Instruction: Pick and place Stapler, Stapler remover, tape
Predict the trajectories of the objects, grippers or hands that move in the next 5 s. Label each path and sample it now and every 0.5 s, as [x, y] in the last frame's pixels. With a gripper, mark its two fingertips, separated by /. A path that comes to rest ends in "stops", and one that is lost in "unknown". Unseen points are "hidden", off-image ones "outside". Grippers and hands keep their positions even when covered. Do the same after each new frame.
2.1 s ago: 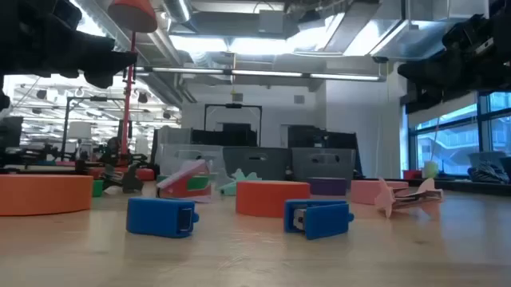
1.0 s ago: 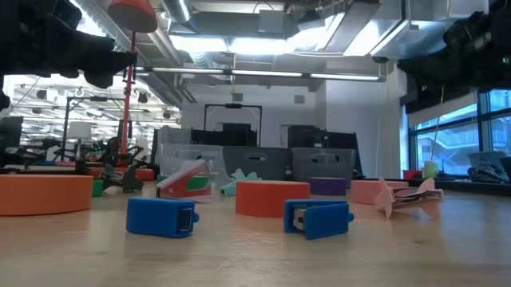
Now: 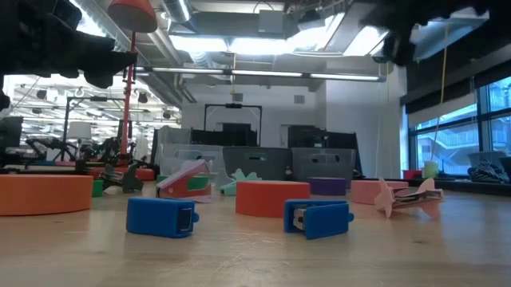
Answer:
purple tape roll: [327, 187] [327, 187] [327, 187] [327, 187] [326, 186] [324, 186] [306, 184] [292, 183] stops
robot's right gripper: [358, 29]/[357, 31] [331, 116]/[332, 119] [319, 146]/[321, 150] [325, 177]/[325, 177] [322, 183]/[323, 180] [322, 181]/[322, 180] [323, 158]/[323, 158] [291, 127]/[290, 129] [293, 149]/[289, 149] [287, 181]/[283, 178] [285, 171]/[282, 168]

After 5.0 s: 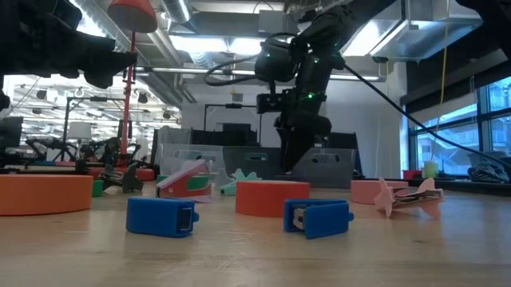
purple tape roll: [292, 183] [291, 183] [292, 164] [295, 124] [308, 132] hidden hidden hidden hidden hidden hidden
robot's right gripper: [285, 171]/[282, 168] [291, 189]/[287, 186] [286, 177]/[285, 176] [296, 129]/[296, 128] [306, 130]/[307, 130] [304, 165]/[304, 165] [305, 180]/[305, 180] [302, 158]/[307, 160] [323, 85]/[323, 96] [375, 93]/[370, 99] [393, 165]/[387, 165]

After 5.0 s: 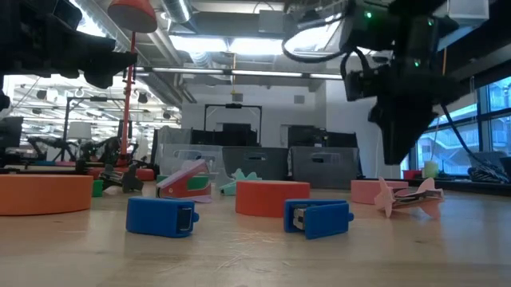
small yellow stapler: hidden hidden hidden hidden [362, 146] [311, 112] hidden hidden hidden hidden hidden
robot's right gripper: [393, 165]/[387, 165] [384, 186]/[380, 184] [388, 196]/[384, 193] [388, 199]/[385, 197] [374, 184]/[372, 184] [288, 85]/[288, 88] [251, 118]/[252, 119] [252, 163]/[253, 163] [251, 170]/[252, 171] [244, 162]/[250, 163] [245, 159]/[253, 160]

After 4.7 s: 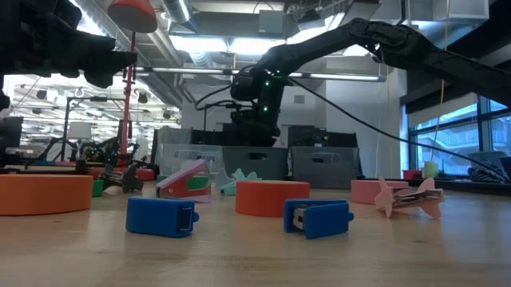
robot's left gripper: [136, 58]/[117, 45] [135, 58]/[117, 46] [136, 58]/[117, 45] [135, 58]/[117, 45] [138, 59]/[122, 47] outside outside [179, 28]/outside [176, 99]/[185, 85] [170, 146]/[183, 143] [166, 167]/[179, 170]
robot's right gripper: [254, 165]/[259, 162] [244, 157]/[251, 160] [248, 146]/[252, 150] [277, 51]/[278, 60] outside outside [408, 19]/[408, 19] [412, 63]/[412, 63] [409, 63]/[409, 64] [409, 63]/[409, 64] [403, 58]/[403, 59]

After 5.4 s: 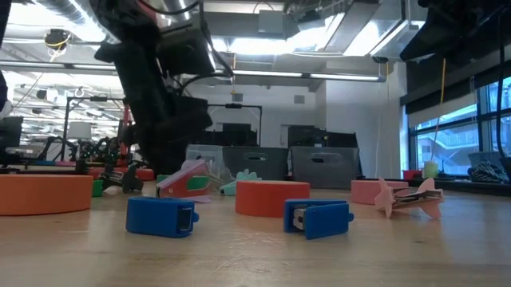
clear plastic stapler: [210, 176] [210, 176] [210, 176] [210, 176] [210, 176] [209, 177] [205, 177] [204, 169] [203, 160] [203, 151] [204, 136]
robot's left gripper: [177, 185]/[182, 185] [184, 155]/[184, 155] [196, 130]/[188, 132] [207, 151]/[194, 158] [214, 161]/[201, 170] [210, 180]/[199, 191] [206, 175]/[196, 186] [194, 180]/[186, 189] [196, 186]/[196, 186] [199, 169]/[199, 169] [199, 122]/[199, 122]

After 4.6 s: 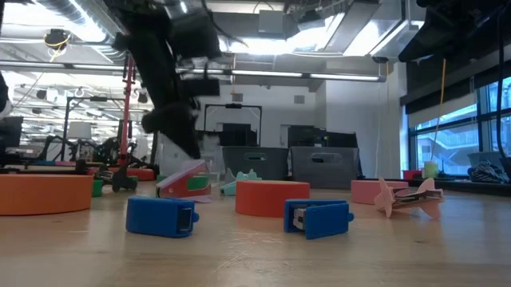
clear plastic stapler: [203, 149] [205, 133] [204, 136] [201, 152] [199, 168] [199, 171] stops
pink tape roll: [379, 192] [379, 192] [379, 192] [379, 192] [379, 192] [379, 192] [379, 192] [379, 192] [379, 192] [380, 192] [369, 140]
robot's left gripper: [197, 155]/[197, 155] [202, 121]/[202, 121] [204, 156]/[204, 156] [199, 177]/[199, 177] [195, 168]/[197, 169] [205, 108]/[210, 103] [178, 60]/[178, 41] [173, 58]/[175, 44] [174, 60]/[178, 49] stops
robot's right gripper: [400, 59]/[400, 60] [399, 59]/[399, 60] [399, 59]/[399, 60] [399, 59]/[399, 60] [399, 59]/[399, 60] [401, 61]/[401, 62] [404, 33]/[403, 35] [419, 96]/[412, 111] [390, 131]/[385, 146] [386, 186]/[382, 194] [380, 171]/[379, 174]

